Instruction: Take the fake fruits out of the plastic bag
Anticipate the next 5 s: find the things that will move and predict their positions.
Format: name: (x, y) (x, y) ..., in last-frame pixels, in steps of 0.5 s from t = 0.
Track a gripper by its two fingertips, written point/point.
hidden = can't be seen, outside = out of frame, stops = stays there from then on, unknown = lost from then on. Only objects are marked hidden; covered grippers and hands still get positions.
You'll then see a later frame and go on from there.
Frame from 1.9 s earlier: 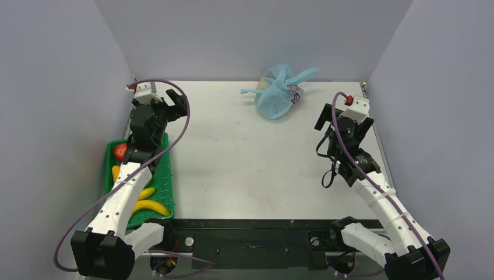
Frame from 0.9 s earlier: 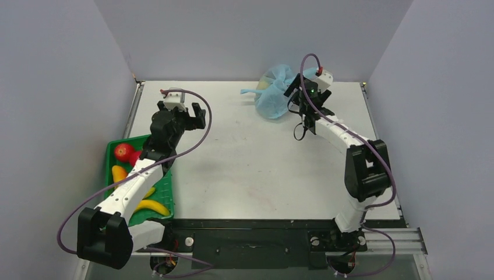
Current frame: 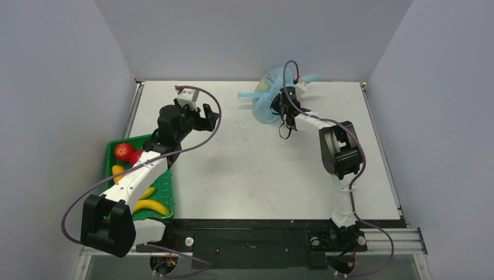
light blue plastic bag: (273, 96) (266, 124) (256, 151) (247, 164) (243, 171) stops
yellow fake fruit: (262, 87) (254, 116) (243, 142) (234, 154) (229, 161) (229, 162) (228, 162) (227, 159) (226, 164) stops
robot's left gripper: (202, 110)/(218, 113) (217, 113)/(230, 118) (226, 114)/(237, 118) (233, 120)/(243, 124) (245, 135)/(255, 140) (248, 149)/(251, 151) (251, 148)/(251, 148) (242, 138)/(242, 138) (226, 128)/(226, 128) (227, 128)/(231, 129) (222, 113)/(236, 124)
robot's right gripper: (274, 101)/(274, 101) (267, 136)/(267, 136) (256, 171)/(256, 171) (247, 182)/(251, 182) (258, 163)/(269, 164) (250, 169)/(261, 170) (244, 167)/(258, 167) (248, 166)/(248, 166) (268, 187)/(268, 187) (264, 171)/(269, 171) (253, 167)/(262, 165)

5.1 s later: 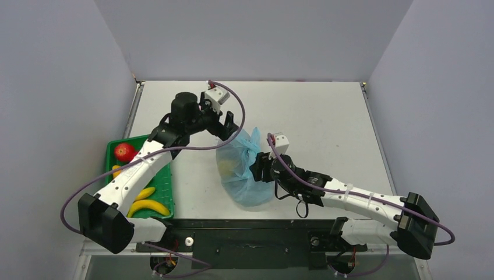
robot's left gripper: (224, 114)/(238, 126) (239, 135)/(250, 150) (247, 144)/(247, 145) (242, 135)/(242, 135) (228, 125)/(228, 125) (217, 119)/(218, 120) (209, 118)/(223, 118) (232, 168)/(244, 161) (233, 159)/(245, 149) (237, 156)/(240, 154) (232, 143)/(232, 143)
robot's right gripper: (251, 167)/(260, 165) (249, 168)/(258, 167) (249, 168)/(257, 167) (256, 165)/(262, 165) (273, 169)/(273, 169) (283, 172)/(283, 172) (275, 168)/(275, 168) (269, 173)/(269, 173) (266, 172)/(266, 172) (263, 173)/(263, 173) (252, 194)/(252, 194)

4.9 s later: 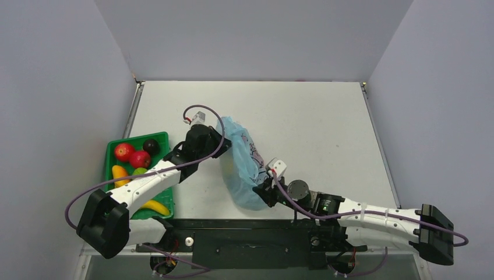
robot's left gripper: (234, 143)/(234, 143) (234, 145)/(234, 145) (238, 144)/(238, 144) (229, 134)/(229, 134) (217, 127)/(217, 127) (208, 155)/(214, 149) (222, 173)/(226, 166) (242, 162)/(248, 156) (245, 165)/(249, 162) (244, 162)/(244, 162) (253, 147)/(253, 147)
robot's right gripper: (253, 189)/(253, 189) (251, 189)/(266, 177) (225, 166)/(243, 152) (241, 155)/(241, 155) (249, 167)/(249, 167) (240, 188)/(240, 188) (244, 180)/(244, 180) (244, 182)/(244, 182) (240, 190)/(240, 190) (237, 196)/(244, 187) (242, 197)/(242, 197)

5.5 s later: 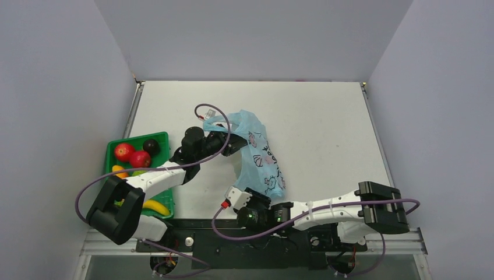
robot's left gripper: (250, 141)/(250, 141) (243, 150)/(243, 150) (242, 154)/(242, 154) (233, 161)/(233, 161) (219, 177)/(219, 177) (215, 180)/(215, 180) (210, 163)/(215, 161) (235, 160)/(245, 163) (235, 154)/(244, 157) (229, 148)/(229, 148) (233, 150)/(233, 150)
robot's right gripper: (250, 200)/(254, 194) (248, 176)/(265, 164) (245, 164)/(261, 160) (270, 152)/(270, 152) (291, 122)/(291, 122) (278, 88)/(278, 88) (261, 124)/(274, 121) (272, 127)/(290, 129) (268, 143)/(282, 150) (249, 150)/(260, 155) (229, 160)/(238, 162)

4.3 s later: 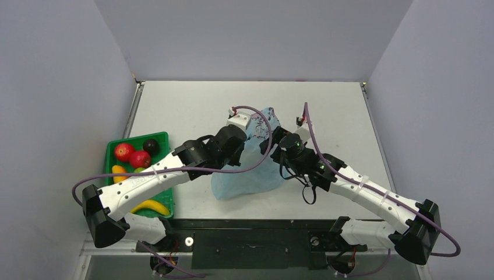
robot's left gripper: (238, 152)/(238, 152) (226, 148)/(226, 148) (234, 148)/(234, 148) (219, 144)/(219, 144) (206, 150)/(210, 148) (195, 150)/(203, 150) (225, 179)/(230, 177) (228, 177)/(234, 174) (240, 181)/(247, 179) (240, 188)/(245, 186) (233, 192)/(239, 190)
robot's right gripper: (262, 145)/(275, 152) (239, 150)/(248, 154) (233, 157)/(240, 159) (269, 161)/(274, 164) (286, 166)/(292, 168) (265, 152)/(280, 150) (245, 165)/(253, 162) (237, 198)/(243, 195) (255, 174)/(268, 172) (246, 179)/(255, 178) (240, 177)/(248, 174)

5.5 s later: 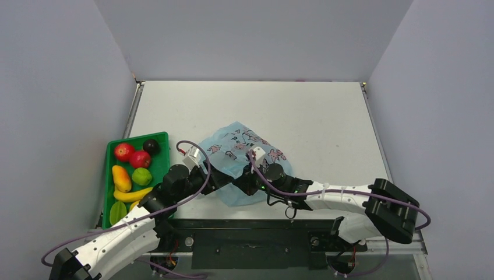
light blue plastic bag: (245, 163) (245, 163) (245, 163) (245, 163) (245, 163) (246, 164) (255, 172) (254, 171) (259, 170) (258, 167) (259, 165)
yellow fake fruit: hidden hidden hidden hidden hidden hidden hidden (250, 165) (251, 163) (252, 158) (256, 155)
robot's left gripper: (227, 182)/(233, 179) (226, 178)/(233, 175) (241, 179)/(241, 179) (252, 186)/(252, 186) (255, 196)/(255, 196) (255, 197)/(256, 198) (256, 190)/(260, 193) (239, 160)/(243, 160) (241, 161)/(245, 161) (252, 179)/(257, 181) (256, 160)/(266, 161)
robot's right gripper: (233, 181)/(233, 181) (237, 186)/(237, 186) (243, 187)/(248, 183) (263, 163)/(277, 166) (252, 170)/(270, 175) (263, 181)/(263, 181) (274, 180)/(274, 180) (273, 183)/(273, 183) (282, 186)/(282, 186) (278, 174)/(278, 174) (280, 172)/(280, 172)

